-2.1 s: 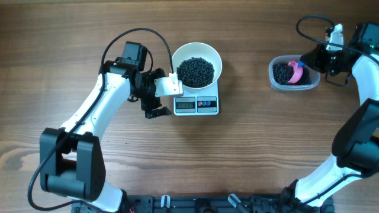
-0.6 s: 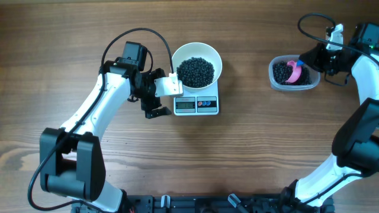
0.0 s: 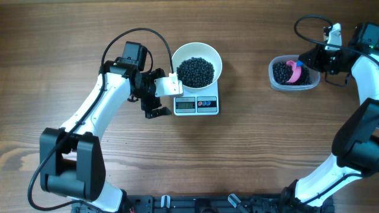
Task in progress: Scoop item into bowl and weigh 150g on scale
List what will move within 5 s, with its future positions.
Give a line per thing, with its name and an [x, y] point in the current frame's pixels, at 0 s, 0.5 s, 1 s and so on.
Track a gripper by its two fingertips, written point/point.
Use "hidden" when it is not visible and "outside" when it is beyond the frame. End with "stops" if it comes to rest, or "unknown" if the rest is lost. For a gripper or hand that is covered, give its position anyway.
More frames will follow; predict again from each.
pink scoop with blue handle: [295, 70] [296, 70] [296, 70] [297, 70] [299, 70] [299, 69] [300, 68] [302, 68] [303, 63] [278, 57] [253, 52]
robot's right gripper: [299, 58]/[300, 58] [301, 58]/[301, 58] [300, 58]/[300, 58] [310, 60]/[310, 60] [309, 59]/[310, 60] [310, 59]/[310, 59] [310, 57]/[311, 57] [315, 57]/[315, 58] [320, 55]/[320, 55] [294, 47]/[294, 48] [266, 43]/[266, 43]

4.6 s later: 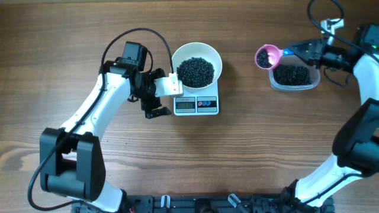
pink scoop with blue handle: [272, 56] [248, 51] [222, 49] [201, 55] [207, 46] [206, 46] [203, 49] [201, 53] [208, 46] [228, 37] [275, 31]
robot's right gripper: [287, 46]/[287, 46] [263, 40]/[263, 40] [232, 37]/[232, 37] [208, 44]/[208, 44] [211, 39]/[211, 39] [206, 41]/[206, 41] [201, 45]/[201, 45] [200, 48]/[200, 47] [202, 48]/[202, 48] [238, 24]/[238, 24] [283, 23]/[284, 23]

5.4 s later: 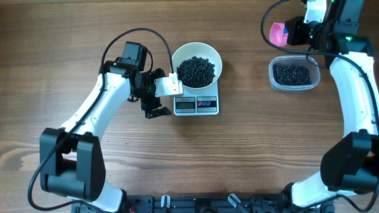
pink scoop with blue handle: [280, 34] [266, 25] [270, 30] [279, 36] [310, 46] [310, 47] [309, 52] [305, 59] [298, 64] [292, 66] [288, 68]
robot's right gripper: [286, 24]/[287, 24] [279, 14]/[279, 14] [273, 24]/[273, 24] [299, 27]/[299, 28] [327, 37]/[327, 38] [326, 38]/[326, 38] [326, 41]/[326, 41] [307, 48]/[307, 49] [309, 54]/[309, 54] [297, 53]/[298, 53] [285, 55]/[286, 55]

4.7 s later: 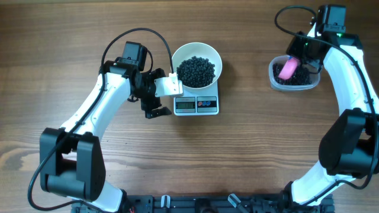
pink scoop with blue handle: [289, 67] [287, 69] [290, 67] [283, 49] [252, 38] [203, 40] [206, 37] [206, 33] stops
robot's right gripper: [293, 51]/[293, 51] [287, 59]/[287, 59] [302, 55]/[302, 55] [303, 51]/[303, 51] [260, 14]/[260, 14] [213, 30]/[213, 30] [215, 27]/[216, 27] [213, 22]/[213, 22] [218, 37]/[218, 37] [213, 35]/[214, 34] [210, 32]/[210, 31]

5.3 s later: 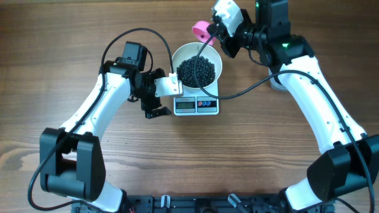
pink scoop with blue handle: [204, 33] [201, 47] [199, 55] [200, 54] [196, 60] [193, 58] [200, 63] [198, 69] [191, 67] [193, 59] [196, 59]
robot's right gripper: [208, 29]/[209, 28] [204, 42]/[204, 42] [200, 51]/[201, 51] [203, 49]/[203, 48] [197, 53]/[197, 53] [198, 44]/[198, 44] [204, 55]/[204, 54] [201, 59]/[201, 59] [197, 57]/[197, 57] [199, 46]/[199, 46] [207, 51]/[207, 51]

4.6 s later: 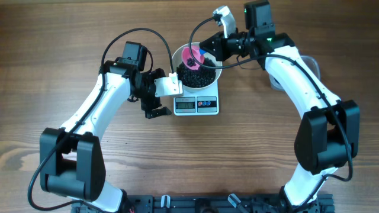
pink scoop with blue handle: [194, 57] [196, 60] [197, 62] [190, 55] [191, 51] [191, 51] [189, 55] [189, 56] [224, 40] [266, 40] [285, 57]
robot's right gripper: [201, 45]/[201, 45] [207, 51]/[208, 51] [198, 56]/[198, 55] [197, 43]/[198, 43] [201, 40]/[201, 40] [201, 40]/[201, 40] [201, 40]/[201, 40] [199, 44]/[199, 44] [239, 28]/[239, 28] [286, 32]/[285, 32] [304, 59]/[305, 60]

